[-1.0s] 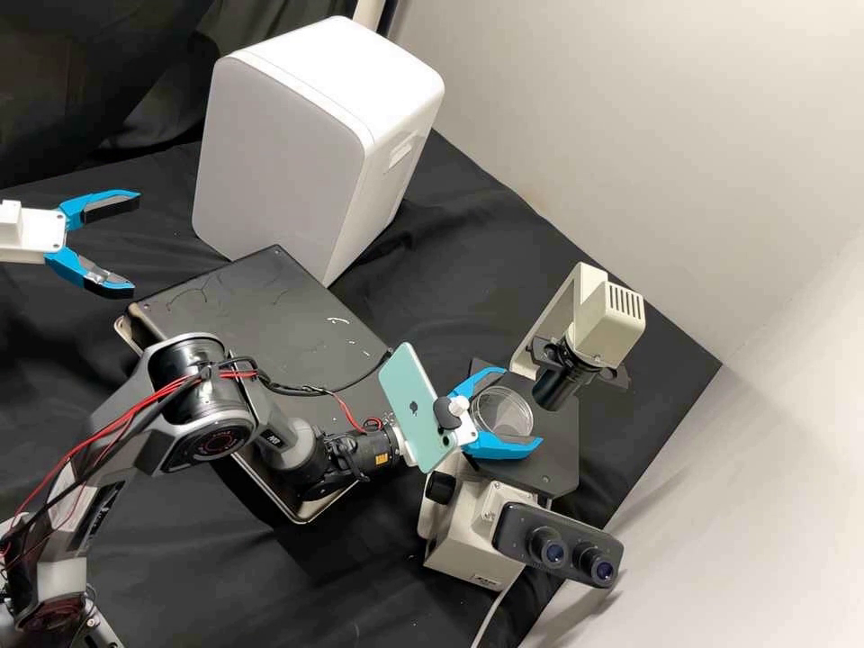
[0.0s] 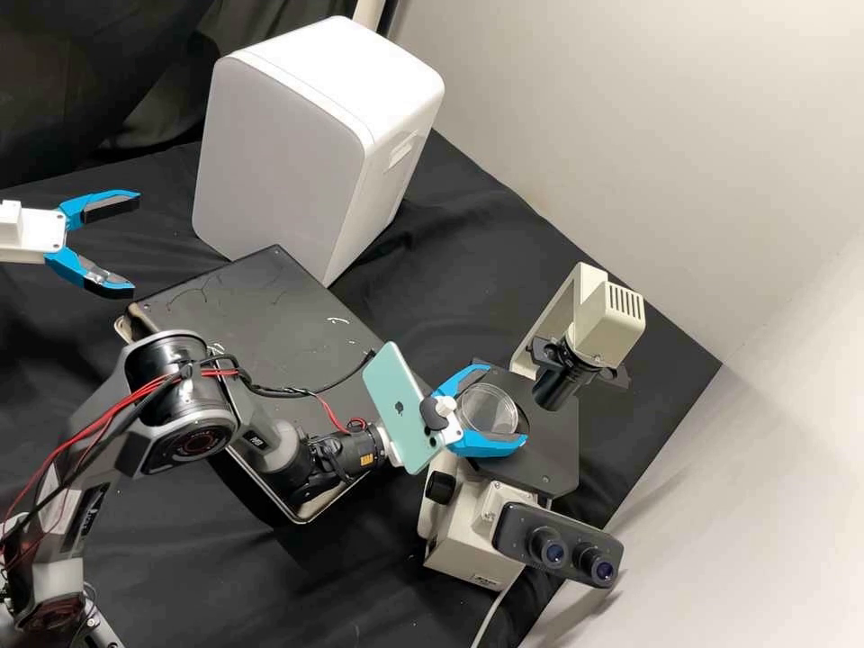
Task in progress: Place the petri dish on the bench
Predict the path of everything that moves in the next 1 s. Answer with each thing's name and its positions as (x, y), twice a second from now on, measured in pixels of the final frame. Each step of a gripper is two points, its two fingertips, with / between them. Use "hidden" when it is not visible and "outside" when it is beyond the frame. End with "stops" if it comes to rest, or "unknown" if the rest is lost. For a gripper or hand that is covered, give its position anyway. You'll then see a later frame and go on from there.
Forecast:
clear petri dish: (487, 412) (464, 400) (426, 376)
right gripper: (491, 367)/(527, 437) (469, 356)/(505, 427) (427, 334)/(468, 399)

